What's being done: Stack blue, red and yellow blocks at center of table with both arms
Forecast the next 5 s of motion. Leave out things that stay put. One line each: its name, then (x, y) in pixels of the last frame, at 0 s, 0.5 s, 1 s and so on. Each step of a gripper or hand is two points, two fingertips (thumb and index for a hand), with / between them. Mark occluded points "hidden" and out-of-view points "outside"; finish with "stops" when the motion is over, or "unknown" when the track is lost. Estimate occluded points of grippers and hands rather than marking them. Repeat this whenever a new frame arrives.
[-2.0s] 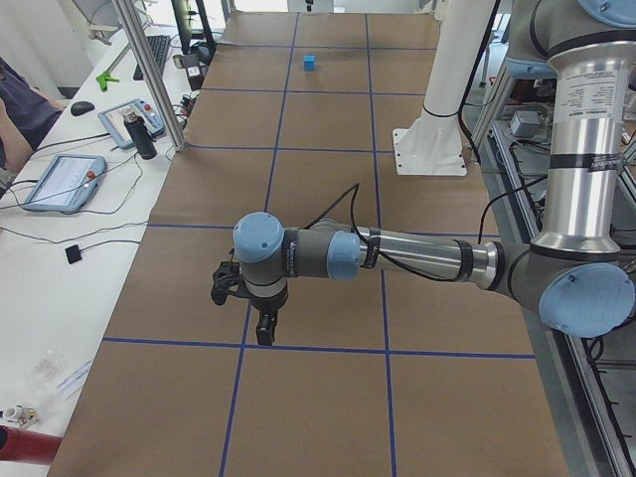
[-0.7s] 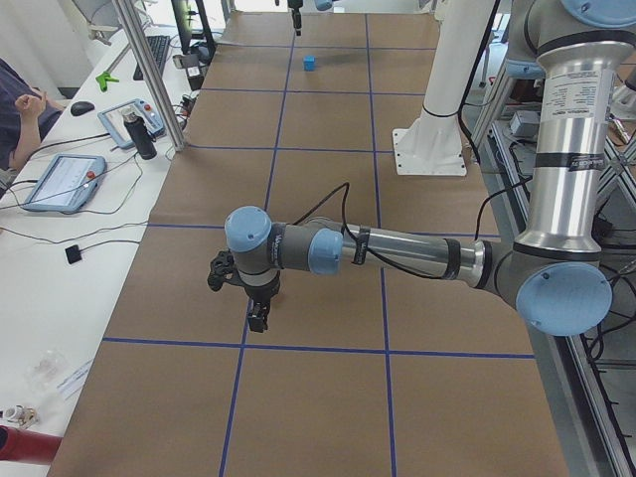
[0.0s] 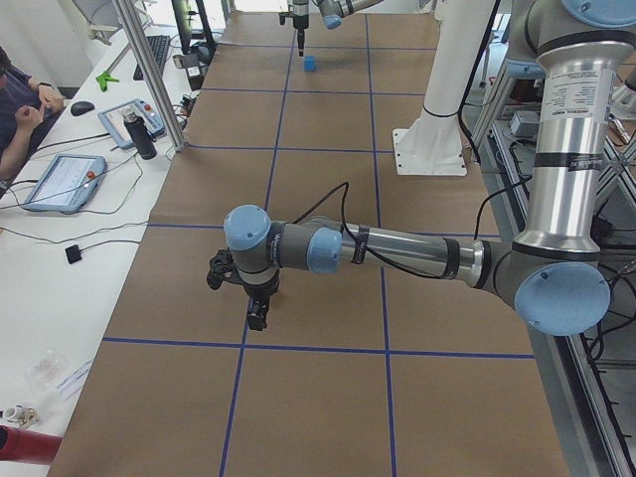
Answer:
blue block: (309, 63) (310, 63) (310, 63) (309, 62) (308, 58) (304, 68) (298, 93) (291, 117) (289, 132) (292, 136) (294, 141)
hand on the left: (43, 106)/(35, 109) (37, 121)/(31, 123) (37, 122)/(31, 124) (38, 122)/(32, 124) (38, 121)/(32, 123) (38, 121)/(32, 123) (38, 121)/(32, 123) (38, 121)/(32, 123) (38, 117)/(34, 120) (38, 110)/(38, 112) (38, 103)/(43, 105)
hand on the right: (46, 103)/(52, 110) (35, 110)/(37, 121) (35, 111)/(35, 122) (35, 111)/(35, 122) (35, 111)/(36, 121) (35, 110)/(36, 121) (35, 111)/(36, 122) (35, 111)/(36, 122) (38, 106)/(41, 115) (46, 96)/(52, 101) (53, 87)/(62, 87)
robot's right gripper: (302, 58)/(302, 51) (310, 64)/(310, 57) (313, 66)/(312, 58) (314, 63)/(314, 57) (313, 61)/(313, 56) (305, 57)/(305, 52) (292, 77)/(291, 70) (289, 120)/(289, 112) (294, 137)/(294, 128) (296, 144)/(296, 135) (293, 142)/(294, 128)

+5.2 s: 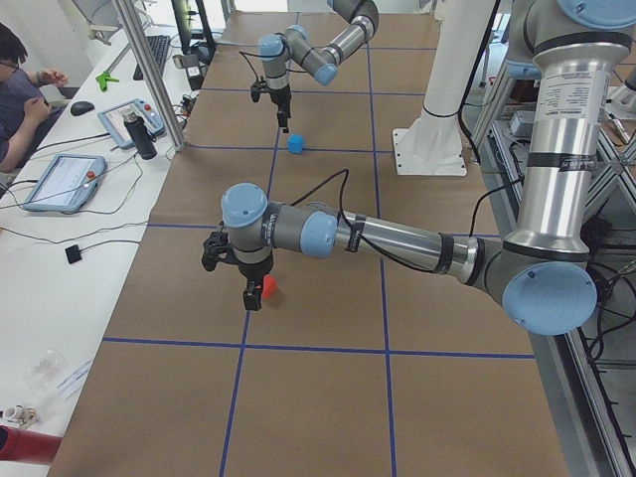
hand on the left: (38, 99)/(45, 102) (53, 84)/(59, 87) (54, 82)/(61, 85) (55, 81)/(62, 84) (55, 80)/(62, 83) (54, 78)/(61, 81) (54, 77)/(60, 80) (54, 78)/(60, 81) (55, 79)/(61, 82) (55, 78)/(63, 79) (56, 77)/(65, 77)
hand on the right: (56, 82)/(67, 81) (69, 92)/(78, 89) (67, 91)/(76, 89) (65, 89)/(73, 89) (63, 86)/(69, 89) (59, 83)/(65, 86) (57, 81)/(62, 85) (57, 82)/(62, 85) (57, 82)/(62, 85) (60, 82)/(66, 82) (64, 83)/(71, 80)
robot's left gripper: (257, 306)/(265, 275) (269, 280)/(271, 252) (265, 282)/(272, 255) (266, 274)/(280, 252) (263, 284)/(282, 264) (258, 293)/(276, 272) (253, 296)/(271, 274) (255, 296)/(271, 274) (257, 299)/(273, 277) stops
robot's right gripper: (287, 133)/(289, 119) (277, 106)/(279, 94) (274, 98)/(276, 86) (271, 91)/(273, 79) stops

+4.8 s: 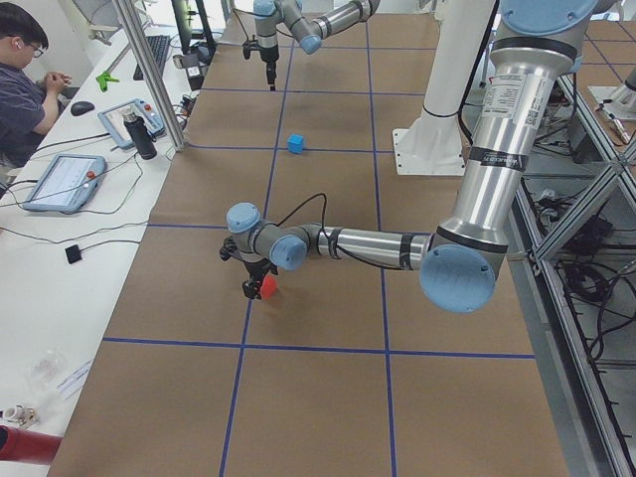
red block: (264, 286) (264, 286) (264, 285) (264, 278) (263, 257) (260, 197) (276, 153) (289, 125) (290, 126) (292, 128) (293, 131)
robot's left gripper: (259, 298)/(275, 275) (263, 298)/(278, 276) (266, 297)/(281, 275) (269, 292)/(278, 278) (266, 275)/(275, 262) (264, 204)/(270, 192) (290, 142)/(292, 131) (295, 133)/(299, 124) (293, 136)/(299, 128) stops
robot's right gripper: (273, 91)/(274, 79) (274, 91)/(275, 79) (274, 91)/(275, 79) (274, 91)/(275, 79) (274, 90)/(275, 79) (272, 83)/(273, 71) (272, 63)/(273, 52) (273, 58)/(275, 48) stops

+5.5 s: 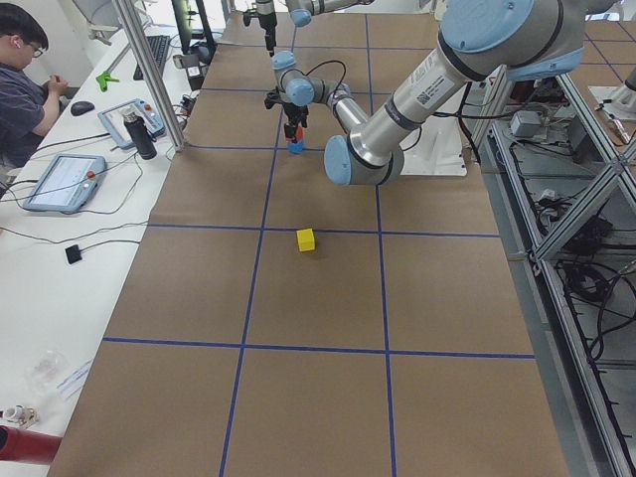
robot's left gripper: (295, 143)/(304, 130) (291, 138)/(300, 123) (286, 136)/(294, 120) (301, 189)/(305, 171) (307, 222)/(303, 203) (305, 236)/(300, 216) (305, 245)/(303, 226) (304, 249)/(301, 229) (303, 252)/(301, 233) (307, 249)/(304, 230) (306, 244)/(305, 230)

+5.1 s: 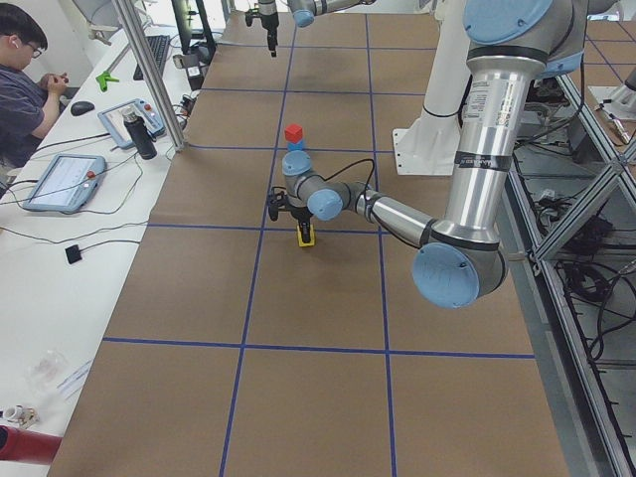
yellow block: (306, 236) (297, 185) (288, 139) (281, 120) (289, 117) (293, 118) stops
robot's left gripper: (307, 241)/(305, 229) (303, 194)/(302, 183) (285, 141)/(287, 132) (276, 121)/(282, 114) (286, 123)/(294, 117) (289, 121)/(297, 115) (289, 123)/(297, 117) (289, 126)/(297, 120) stops

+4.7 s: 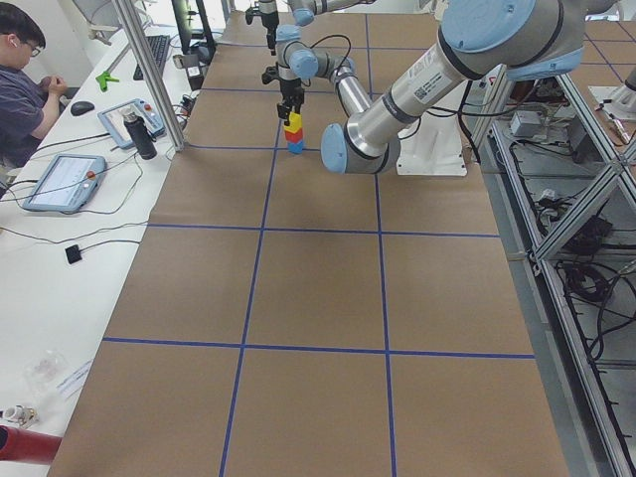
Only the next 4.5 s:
robot's left gripper: (287, 126)/(297, 119) (285, 127)/(298, 116) (287, 113)/(299, 100) (275, 138)/(284, 121) (250, 214)/(260, 194) (240, 294)/(252, 266) (245, 340)/(255, 306) (240, 346)/(250, 312) (249, 333)/(257, 299) (253, 336)/(261, 302)
robot's right gripper: (274, 56)/(276, 46) (274, 56)/(276, 45) (273, 54)/(275, 44) (275, 51)/(277, 41) (279, 51)/(280, 41) (287, 42)/(288, 32) (292, 28)/(294, 20) (297, 25)/(300, 17) (299, 22)/(302, 15) (301, 16)/(305, 8)

